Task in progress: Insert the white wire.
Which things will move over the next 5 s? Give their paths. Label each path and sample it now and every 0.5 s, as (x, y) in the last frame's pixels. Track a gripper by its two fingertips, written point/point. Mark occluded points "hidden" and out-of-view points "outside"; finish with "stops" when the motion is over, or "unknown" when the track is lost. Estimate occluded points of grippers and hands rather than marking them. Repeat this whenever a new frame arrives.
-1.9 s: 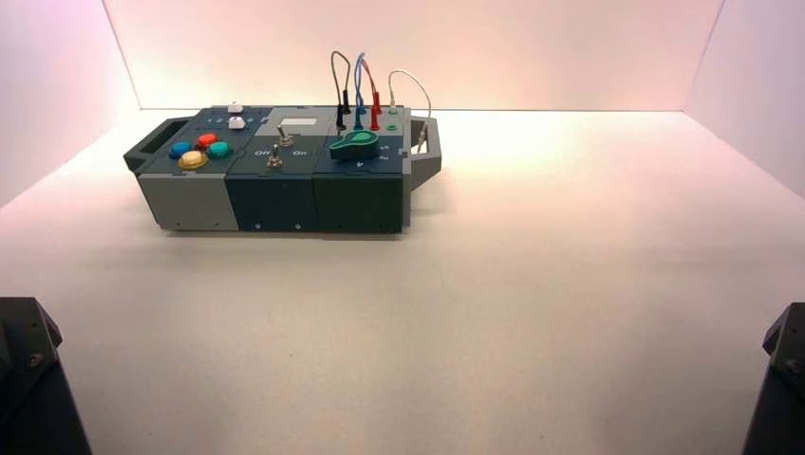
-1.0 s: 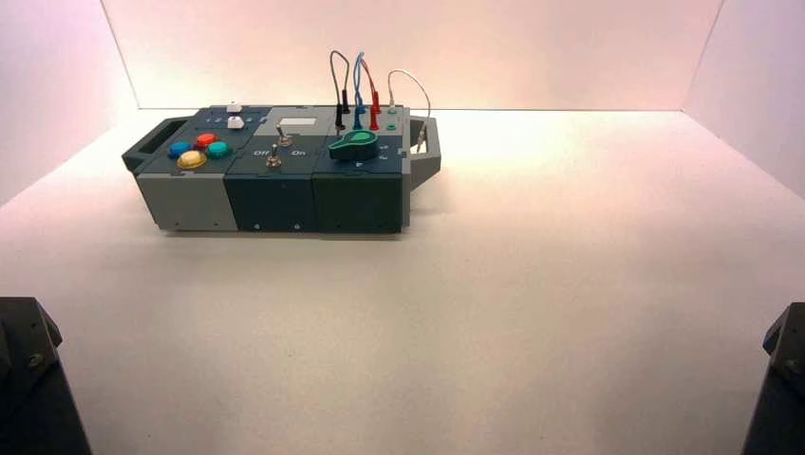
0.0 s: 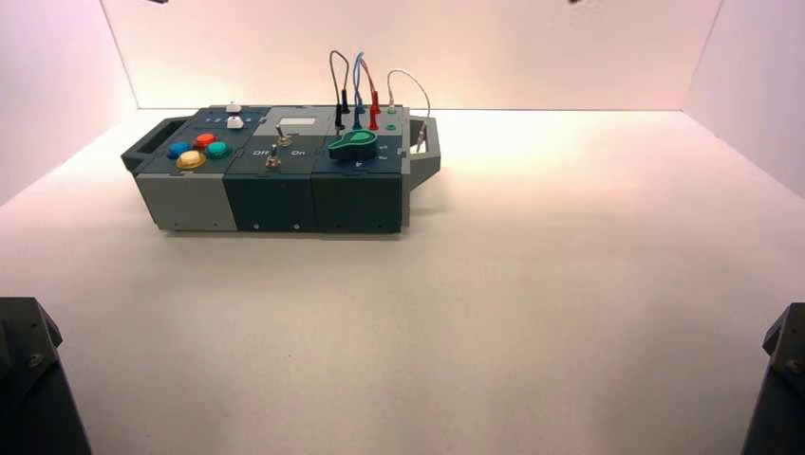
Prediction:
robot's left gripper: outside (165, 5)/(165, 5) (173, 9)/(173, 9) (180, 7)/(180, 7) stops
robot's right gripper: outside (452, 32)/(526, 33) (429, 76)/(494, 61) (421, 96)/(479, 73) (405, 108)/(460, 86) (405, 116)/(454, 96) (405, 116)/(450, 97) (411, 120)/(446, 104) (416, 117)/(438, 107) (427, 112)/(429, 111) (427, 94)/(429, 93)

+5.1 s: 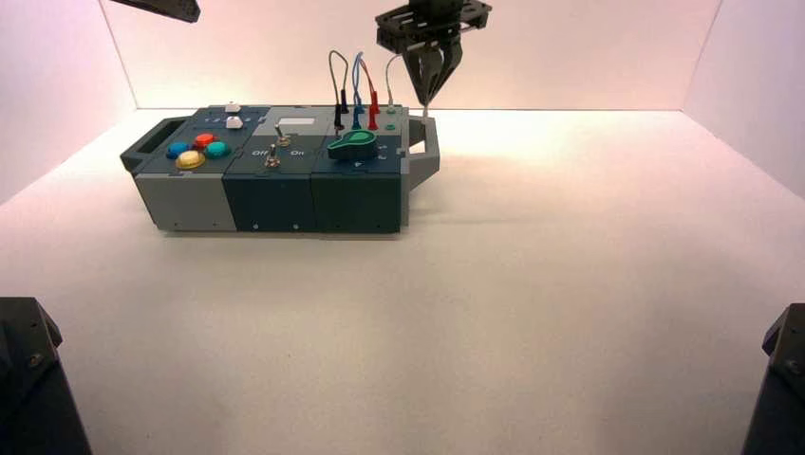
white wire: (409, 93) (392, 83) (387, 80) (384, 79) (383, 83) (383, 87) (382, 90) stops
robot's left gripper: (180, 13)/(180, 13) (180, 12)/(180, 12) (180, 13)/(180, 13) (179, 12)/(179, 12) (179, 12)/(179, 12) (178, 14)/(178, 14) (178, 14)/(178, 14) (178, 14)/(178, 14) (178, 14)/(178, 14) (182, 27)/(182, 27) (182, 32)/(182, 32)
robot's right gripper: (428, 90)/(430, 90) (404, 75)/(406, 75) (396, 70)/(397, 70) (392, 68)/(394, 67) (391, 68)/(393, 68) (390, 80)/(392, 79) (392, 89)/(394, 88) (391, 99)/(393, 98) (377, 111)/(409, 94) (386, 76)/(423, 58) (413, 57)/(452, 39)

